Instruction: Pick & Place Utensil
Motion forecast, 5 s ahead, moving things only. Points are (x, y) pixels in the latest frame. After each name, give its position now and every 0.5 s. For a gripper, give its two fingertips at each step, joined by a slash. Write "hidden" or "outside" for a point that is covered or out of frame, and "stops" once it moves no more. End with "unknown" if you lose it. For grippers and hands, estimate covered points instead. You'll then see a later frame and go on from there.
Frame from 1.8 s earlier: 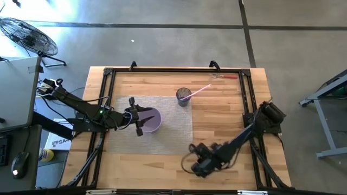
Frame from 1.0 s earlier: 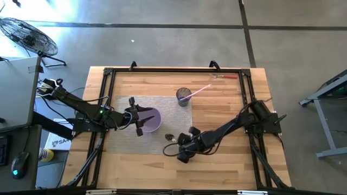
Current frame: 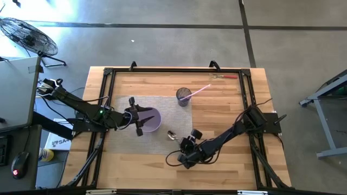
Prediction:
spoon with cream handle: (178, 142) (175, 143) (172, 144) (165, 136) (156, 123) stops
robot's right gripper: (180, 144)/(182, 140) (179, 143)/(181, 141) (178, 144)/(179, 142) (164, 136)/(165, 134) (156, 123)/(157, 121) (155, 122)/(156, 120) (155, 121)/(156, 118) (168, 117)/(170, 113) (200, 113)/(202, 110) (220, 113)/(222, 110) (229, 92)/(232, 92)

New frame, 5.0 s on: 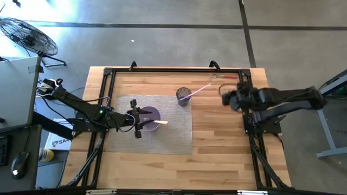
fork with red handle: (224, 76) (224, 76) (224, 76) (224, 76) (224, 76) (225, 77) (226, 78) (226, 79) (225, 82) (220, 83) (221, 82)
robot's right gripper: (229, 92)/(232, 92) (217, 64)/(220, 65) (221, 69)/(224, 69) (221, 73)/(224, 74) (221, 76)/(224, 76) (222, 79)/(225, 78) (221, 81)/(226, 78) (221, 83)/(224, 80) (220, 81)/(221, 80) (217, 82)/(217, 82) (217, 81)/(218, 81)

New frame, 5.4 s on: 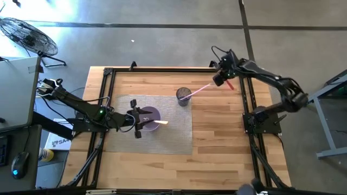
fork with red handle: (225, 79) (234, 86) (220, 105) (199, 118) (180, 116) (167, 112) (159, 115) (156, 118) stops
robot's right gripper: (220, 76)/(221, 75) (230, 81)/(231, 80) (222, 103)/(223, 102) (194, 120)/(195, 120) (172, 119)/(173, 118) (165, 109)/(165, 107) (154, 114)/(155, 112) (150, 115)/(150, 113) (148, 117)/(148, 115) stops

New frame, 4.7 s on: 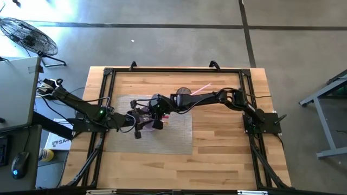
robot's right gripper: (149, 117)/(149, 115) (148, 117)/(149, 113) (161, 109)/(161, 106) (169, 112)/(169, 112) (178, 118)/(178, 118) (206, 125)/(206, 125) (214, 121)/(214, 121) (219, 129)/(219, 128) (223, 130)/(222, 129) (221, 123)/(221, 123) (217, 116)/(217, 116)

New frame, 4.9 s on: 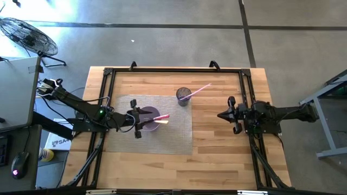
robot's left gripper: (153, 113)/(154, 119) (153, 113)/(154, 120) (151, 116)/(151, 122) (142, 115)/(141, 121) (138, 113)/(137, 119) (137, 116)/(136, 123) stops

